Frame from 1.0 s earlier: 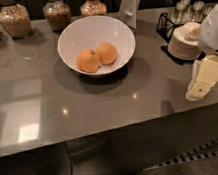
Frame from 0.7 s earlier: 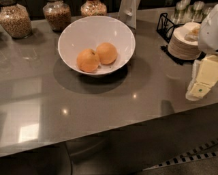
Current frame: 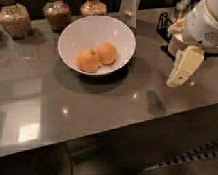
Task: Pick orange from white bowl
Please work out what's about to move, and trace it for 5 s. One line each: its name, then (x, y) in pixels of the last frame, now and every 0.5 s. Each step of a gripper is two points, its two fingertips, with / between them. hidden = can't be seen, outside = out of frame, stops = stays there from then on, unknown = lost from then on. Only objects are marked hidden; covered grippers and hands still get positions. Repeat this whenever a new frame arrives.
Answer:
robot gripper: (169, 30)/(171, 85) (143, 19)/(147, 71) (118, 10)/(125, 60) (114, 11)/(124, 60) (109, 17)/(120, 59) (104, 25)/(116, 58) (98, 32)/(112, 57) (97, 38)/(112, 63) (97, 41)/(111, 64) (96, 42)/(110, 63) (96, 45)/(110, 65)

